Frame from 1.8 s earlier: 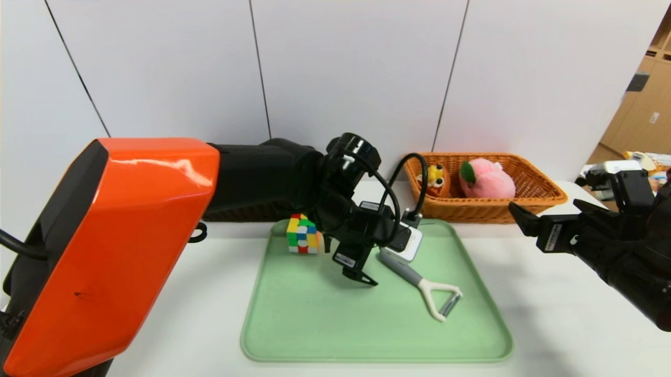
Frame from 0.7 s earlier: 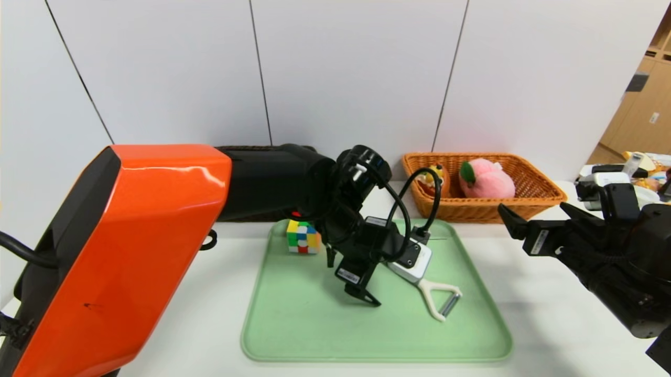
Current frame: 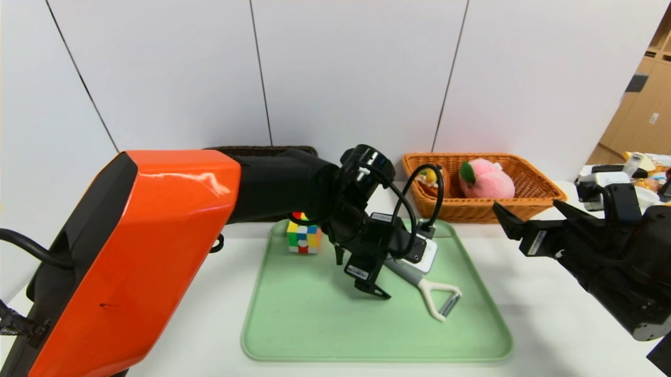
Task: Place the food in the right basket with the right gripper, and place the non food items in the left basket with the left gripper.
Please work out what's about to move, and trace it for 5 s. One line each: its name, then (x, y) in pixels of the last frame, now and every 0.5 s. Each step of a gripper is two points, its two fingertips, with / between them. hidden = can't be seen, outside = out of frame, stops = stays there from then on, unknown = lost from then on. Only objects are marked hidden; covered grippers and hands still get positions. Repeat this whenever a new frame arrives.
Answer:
grey and white peeler: (421, 284) (421, 284) (421, 284) (421, 284) (421, 284) (421, 284) (421, 284) (421, 284) (421, 284) (422, 283) (415, 272)
robot's left gripper: (403, 246)/(383, 295) (402, 241)/(384, 290) (394, 173)/(400, 228) (315, 97)/(369, 122) (177, 132)/(238, 132) (64, 161)/(138, 151) (53, 176)/(129, 167) (49, 186)/(126, 178) (48, 188)/(126, 180) (51, 194)/(127, 186) (54, 194)/(130, 187)
robot's right gripper: (504, 209)/(561, 207) (504, 211)/(562, 210) (507, 221)/(566, 219) (509, 211)/(568, 208) (475, 185)/(533, 171) (416, 201)/(466, 178) (402, 251)/(443, 220) (401, 262)/(437, 229) (385, 283)/(418, 251) (383, 285)/(412, 256) (394, 273)/(402, 265)

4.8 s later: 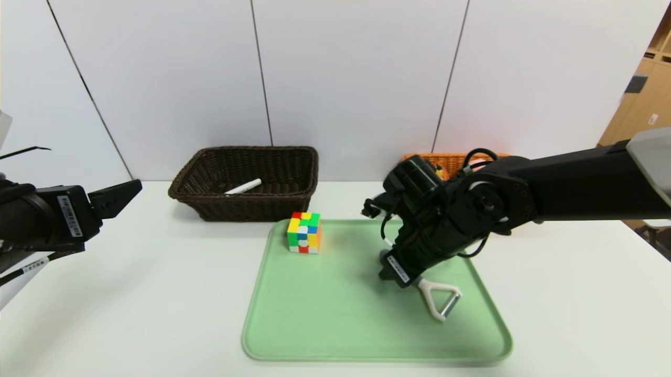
grey and white peeler: (423, 283) (403, 255) (384, 227) (341, 143) (306, 124) (299, 147) (294, 168) (294, 170) stops
robot's left gripper: (54, 194)/(129, 187) (54, 196)/(129, 188) (52, 199)/(128, 192) (55, 205)/(130, 198) (63, 215)/(136, 212) (71, 219)/(142, 217) (72, 220)/(143, 219) (76, 221)/(146, 219) (76, 220)/(147, 218) (79, 208)/(149, 205) (86, 210)/(155, 207)
robot's right gripper: (390, 278)/(407, 261) (393, 268)/(397, 263) (365, 210)/(371, 206) (332, 108)/(339, 106) (303, 103)/(310, 102) (280, 121)/(287, 118) (273, 134)/(280, 131) (273, 139)/(285, 133) (265, 143)/(297, 128) (319, 86)/(362, 68) (424, 70)/(478, 51)

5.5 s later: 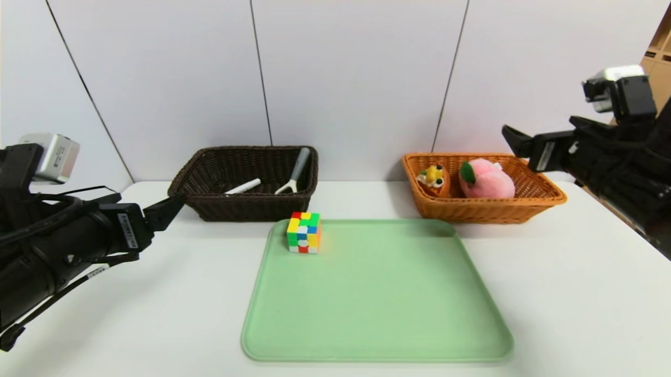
Rubik's cube: (304, 232) (304, 232) (304, 232) (304, 232) (304, 232) (304, 232) (304, 232) (304, 232) (305, 232) (309, 228) (302, 199)
robot's left gripper: (113, 202)/(176, 199) (166, 197)/(221, 197) (213, 216)/(265, 219) (238, 231)/(287, 238) (261, 243)/(309, 254) (278, 247)/(324, 260) (287, 243)/(332, 253) (290, 233)/(334, 242) (296, 232)/(326, 238) (299, 232)/(323, 236) (301, 207)/(327, 213)
robot's right gripper: (511, 128)/(575, 119) (552, 171)/(623, 168) (559, 178)/(631, 175) (556, 183)/(627, 180) (552, 188)/(622, 184) (551, 194)/(621, 189) (551, 201)/(621, 196) (551, 206)/(620, 202) stops

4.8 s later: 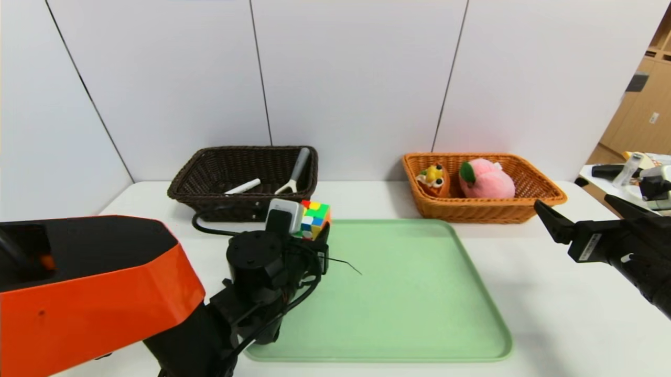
Rubik's cube: (311, 221) (287, 165) (249, 154) (215, 149) (224, 168) (225, 180) (221, 183) stops
robot's left gripper: (301, 223)/(325, 228) (281, 167)/(308, 176) (208, 127)/(231, 135) (204, 144)/(224, 149) (214, 169)/(232, 174) (216, 168)/(237, 174) (210, 153)/(240, 162) (165, 141)/(207, 150) (68, 159)/(132, 169) outside/(48, 290) outside
robot's right gripper: (547, 208)/(615, 203) (546, 209)/(614, 204) (539, 211)/(605, 206) (528, 207)/(591, 203) (522, 205)/(584, 200) (519, 202)/(580, 197) (518, 200)/(579, 196) (529, 170)/(594, 165) (570, 170)/(645, 163) outside outside

